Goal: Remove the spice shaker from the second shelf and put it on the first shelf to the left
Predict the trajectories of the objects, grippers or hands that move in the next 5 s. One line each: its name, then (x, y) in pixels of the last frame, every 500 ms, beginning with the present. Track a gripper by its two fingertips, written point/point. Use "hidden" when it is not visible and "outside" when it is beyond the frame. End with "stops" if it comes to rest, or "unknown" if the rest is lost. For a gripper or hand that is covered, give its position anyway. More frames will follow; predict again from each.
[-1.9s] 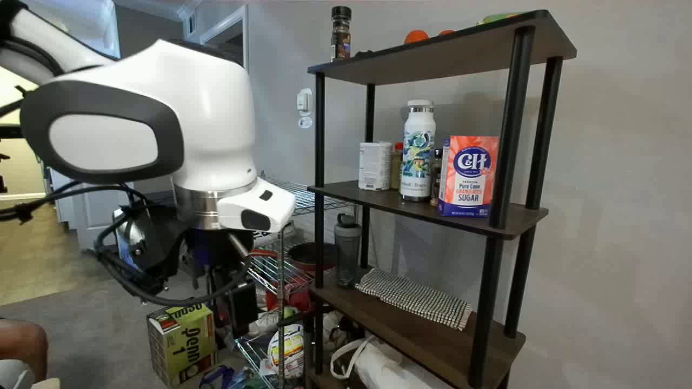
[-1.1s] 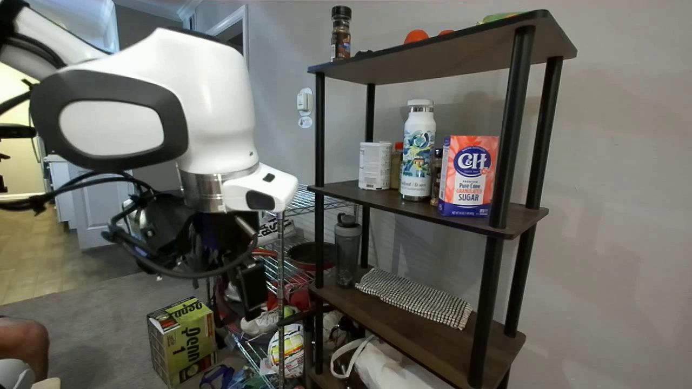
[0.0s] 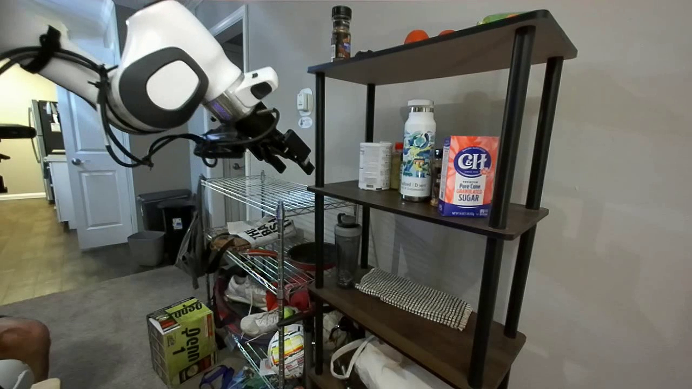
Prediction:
gripper: (310, 172)/(284, 171) (312, 173)/(286, 171) (314, 172)/(289, 170) (327, 161)/(303, 160) (344, 150)/(319, 151) (355, 143)/(331, 145) (360, 139)/(338, 140) (363, 140)/(343, 138) (374, 138)/(355, 135) (386, 145)/(369, 140) (391, 148)/(375, 142)

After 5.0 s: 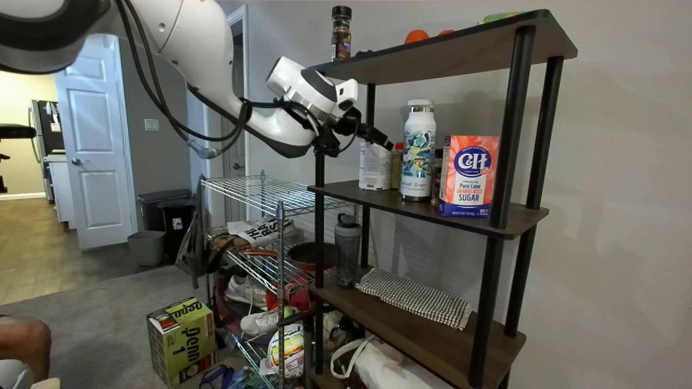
gripper: (391, 148)/(375, 142) (393, 169)/(378, 162) (392, 176)/(376, 169) (394, 174)/(379, 167) (404, 174)/(388, 168) (406, 174)/(390, 167) (407, 172)/(391, 167) (413, 172)/(397, 167) (415, 170)/(399, 165) (415, 170)/(405, 168) (416, 170)/(406, 167)

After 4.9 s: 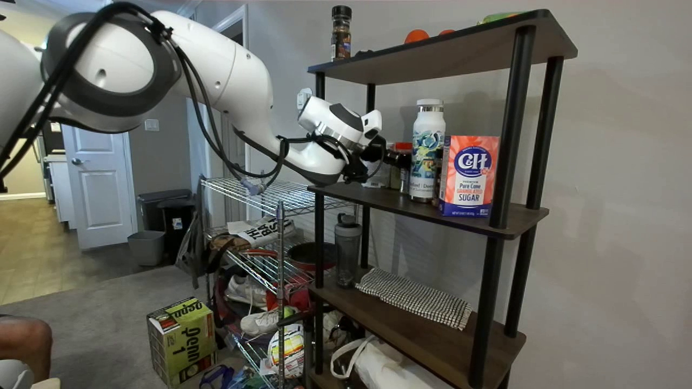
clear spice shaker with black cap: (411, 173) (404, 168) (395, 162) (385, 164) (384, 172) (384, 170) (364, 159) (344, 144) (324, 109) (311, 67) (304, 33)
gripper: (416, 170)/(406, 168) (410, 162)/(399, 159) (401, 156)/(390, 154) (390, 160)/(379, 158) (390, 168)/(379, 165) (391, 165)/(380, 162) (371, 153)/(360, 150) (350, 140)/(339, 138) (330, 105)/(318, 106) (317, 56)/(305, 59) (307, 21)/(295, 28)

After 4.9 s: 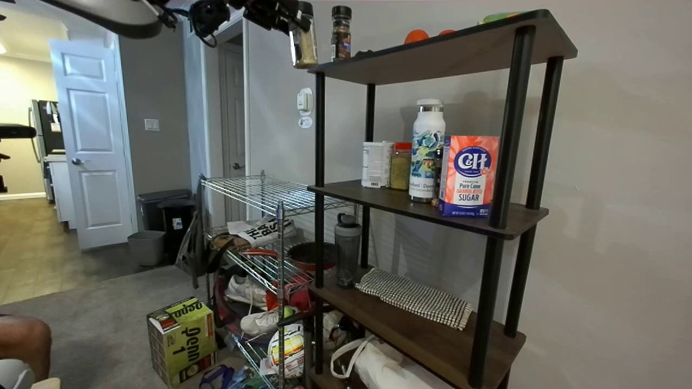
clear spice shaker with black cap: (303, 36) (306, 27) (312, 21) (329, 27) (341, 30) (347, 31) (353, 31) stops
gripper: (309, 28)/(296, 34) (308, 11)/(296, 19) (317, 11)/(305, 19) (338, 22)/(326, 27) (349, 21)/(337, 26) (354, 25)/(342, 30) (361, 26)/(349, 31) (364, 27)/(352, 31) (370, 29)/(352, 35) stops

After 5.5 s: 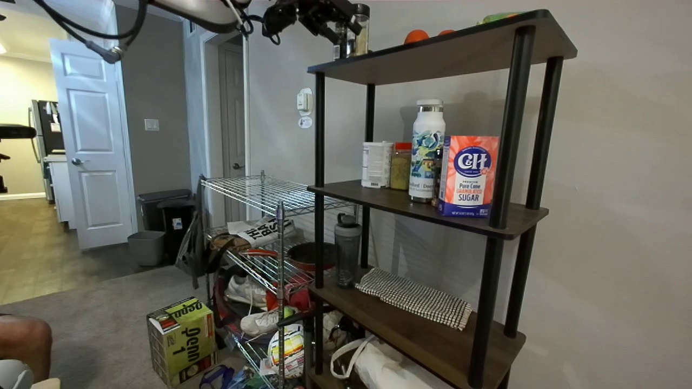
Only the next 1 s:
gripper: (359, 32)/(339, 41) (360, 53)/(340, 60) (355, 63)/(335, 68)

